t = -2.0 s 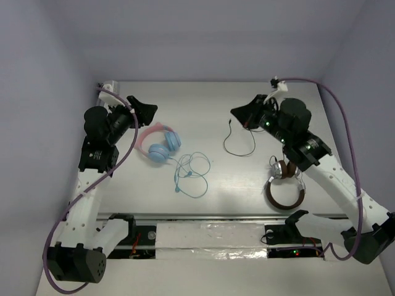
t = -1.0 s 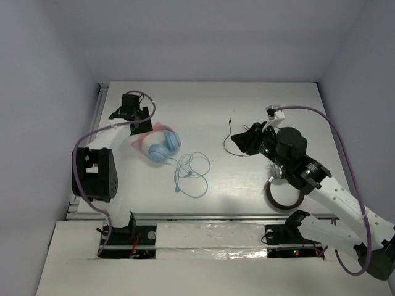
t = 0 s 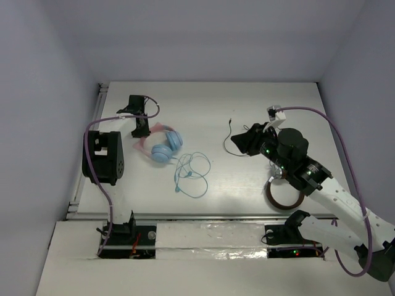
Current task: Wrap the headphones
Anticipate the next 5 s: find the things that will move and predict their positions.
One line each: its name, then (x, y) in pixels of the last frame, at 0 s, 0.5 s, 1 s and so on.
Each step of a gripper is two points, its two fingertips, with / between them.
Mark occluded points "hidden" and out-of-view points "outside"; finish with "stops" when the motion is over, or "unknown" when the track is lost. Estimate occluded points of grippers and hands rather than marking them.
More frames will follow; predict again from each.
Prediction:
pink and blue cat-ear headphones: (160, 144) (163, 147) (166, 145) (167, 144) (171, 136) (173, 126) (179, 112) (184, 100) (184, 78) (181, 69) (177, 57)
light blue headphone cable: (191, 173) (194, 173) (196, 172) (196, 172) (197, 168) (198, 164) (197, 158) (199, 153) (199, 143) (205, 142) (206, 136)
robot's left gripper: (142, 137)/(146, 137) (143, 151)/(153, 148) (148, 146)/(151, 145) (147, 144)/(156, 142) (147, 140)/(155, 139) (152, 138)/(154, 138) (156, 106)/(158, 105) (165, 98)/(167, 98) (165, 75)/(166, 74) (164, 66)/(165, 65) (154, 59)/(156, 59)
robot's right gripper: (231, 136)/(236, 135) (230, 137)/(235, 136) (229, 138)/(231, 137) (228, 137)/(230, 137) (227, 138)/(229, 138) (225, 139)/(225, 139) (210, 137)/(225, 130) (207, 129)/(215, 123) (199, 119)/(206, 111) (202, 125)/(204, 122) (209, 154)/(216, 148)

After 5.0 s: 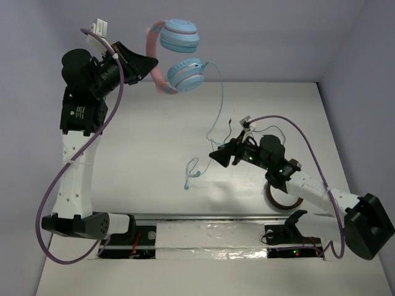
pink and blue cat-ear headphones: (177, 57) (180, 72) (180, 75) (180, 77) (180, 78) (177, 75) (168, 109) (186, 140) (199, 156) (208, 161) (212, 158)
light blue headphone cable: (206, 136) (206, 141) (206, 143) (206, 144) (206, 144) (204, 143) (224, 132) (220, 142) (217, 138) (214, 145) (215, 144)
robot's left gripper: (154, 59)/(156, 59) (158, 75)/(160, 75) (159, 78)/(161, 78) (160, 80)/(162, 79) (161, 81)/(162, 80) (154, 79)/(155, 78) (142, 112)/(144, 112) (165, 140)/(167, 139) (179, 153)/(181, 153) (191, 156)/(192, 156) (194, 157)/(195, 157)
robot's right gripper: (209, 154)/(216, 148) (208, 137)/(218, 126) (204, 135)/(213, 124) (215, 130)/(221, 125) (205, 142)/(212, 132) (204, 141)/(204, 141) (241, 114)/(241, 114) (219, 98)/(219, 98) (205, 92)/(205, 92) (193, 107)/(193, 107) (198, 106)/(198, 106)

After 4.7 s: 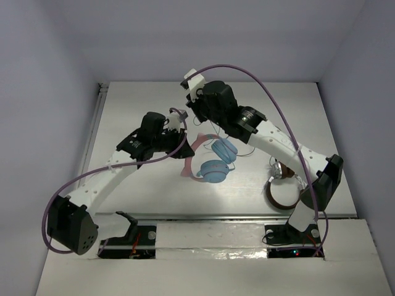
pink and blue cat-ear headphones: (210, 158) (212, 157) (214, 153) (214, 141) (208, 119) (211, 124) (212, 129) (209, 124) (210, 135) (211, 147) (214, 138)
light blue headphone cable: (214, 144) (216, 145) (218, 148) (217, 151) (209, 147) (211, 148) (218, 145) (224, 135) (222, 138) (221, 140) (223, 145)
robot's left gripper: (193, 153)/(194, 154) (195, 155)/(196, 155) (196, 150)/(198, 150) (195, 129)/(196, 130) (191, 115)/(192, 115) (195, 121)/(197, 121) (195, 127)/(197, 127) (187, 122)/(188, 122) (190, 137)/(192, 136) (197, 147)/(198, 147) (206, 141)/(207, 141)
robot's right gripper: (193, 105)/(193, 105) (198, 112)/(200, 111) (212, 104)/(223, 99) (214, 125)/(219, 121) (216, 136)/(221, 128) (193, 139)/(197, 130) (193, 120)/(193, 120) (204, 121)/(204, 121) (211, 108)/(211, 108) (212, 98)/(212, 98) (211, 109)/(211, 109)

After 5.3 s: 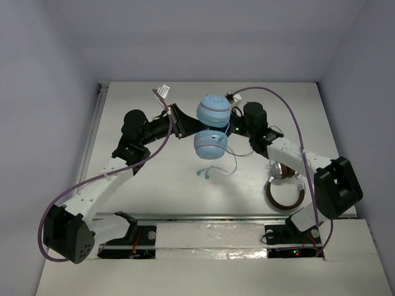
pink and blue cat-ear headphones: (212, 127) (207, 105) (183, 105) (196, 136) (198, 152) (202, 160) (206, 167) (207, 164) (210, 155) (207, 135) (209, 128)
light blue headphone cable: (222, 152) (216, 148) (209, 146) (216, 161) (219, 165) (218, 166) (217, 168) (217, 166) (220, 159) (217, 149) (217, 142)
robot's left gripper: (208, 124)/(208, 124) (186, 107)/(188, 106) (154, 107)/(157, 106) (173, 135)/(176, 135) (179, 145)/(181, 146) (177, 147)/(179, 148) (188, 155)/(190, 156) (189, 151)/(191, 152) (191, 143)/(193, 144) (187, 124)/(188, 125) (187, 117)/(189, 118)
robot's right gripper: (204, 129)/(204, 129) (202, 145)/(202, 145) (200, 166)/(200, 166) (205, 157)/(205, 157) (217, 156)/(217, 156) (233, 153)/(233, 153) (217, 134)/(217, 134) (224, 134)/(224, 134) (227, 129)/(236, 127) (234, 142)/(234, 142) (222, 145)/(235, 145)

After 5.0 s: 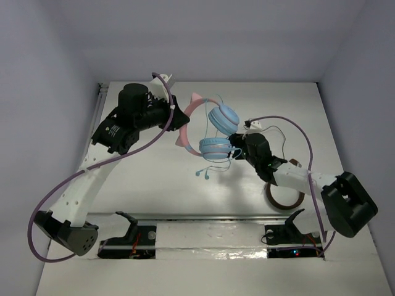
pink and blue cat-ear headphones: (209, 128) (210, 126) (211, 123) (211, 117) (204, 107) (185, 104) (177, 113) (190, 141) (197, 156) (203, 163) (208, 170)
light blue headphone cable: (217, 142) (217, 141) (217, 137) (216, 134) (210, 134) (197, 141) (193, 140) (203, 150) (209, 157) (214, 163) (219, 168)
robot's left gripper: (187, 117)/(189, 118) (188, 116)/(190, 116) (189, 110)/(191, 111) (189, 108)/(191, 108) (178, 100)/(180, 101) (155, 103)/(158, 103) (150, 113)/(152, 113) (169, 135)/(171, 135) (174, 152)/(176, 153) (184, 157)/(186, 158) (190, 159)/(191, 160)
robot's right gripper: (222, 145)/(235, 145) (213, 143)/(223, 142) (207, 141)/(217, 139) (210, 141)/(210, 141) (199, 166)/(199, 166) (204, 184)/(204, 184) (203, 184)/(203, 184) (208, 163)/(208, 163) (219, 149)/(219, 149) (225, 130)/(225, 130) (226, 130)/(230, 129)

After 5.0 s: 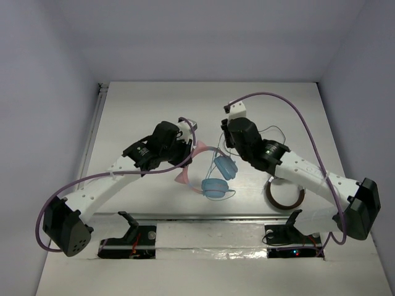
pink and blue cat-ear headphones: (208, 171) (211, 149) (214, 140) (216, 138) (217, 138) (217, 138) (220, 125) (219, 117) (216, 112) (207, 124) (201, 132)
light blue headphone cable: (219, 168) (222, 152) (222, 144) (223, 142) (222, 142) (223, 142) (227, 134) (225, 129) (222, 126) (214, 131) (209, 134)
robot's left gripper: (190, 159)/(191, 160) (191, 139)/(193, 140) (191, 126)/(194, 127) (194, 126)/(196, 127) (194, 126)/(197, 127) (195, 126)/(197, 127) (196, 113)/(199, 114) (192, 99)/(194, 99) (191, 108)/(194, 108) (184, 135)/(186, 135) (181, 143)/(183, 143)
robot's right gripper: (226, 130)/(231, 129) (230, 140)/(230, 140) (221, 147)/(227, 145) (219, 144)/(225, 141) (220, 144)/(227, 141) (214, 148)/(221, 144) (212, 148)/(212, 148) (208, 151)/(208, 151) (204, 157)/(204, 157) (195, 155)/(195, 155) (195, 154)/(195, 154)

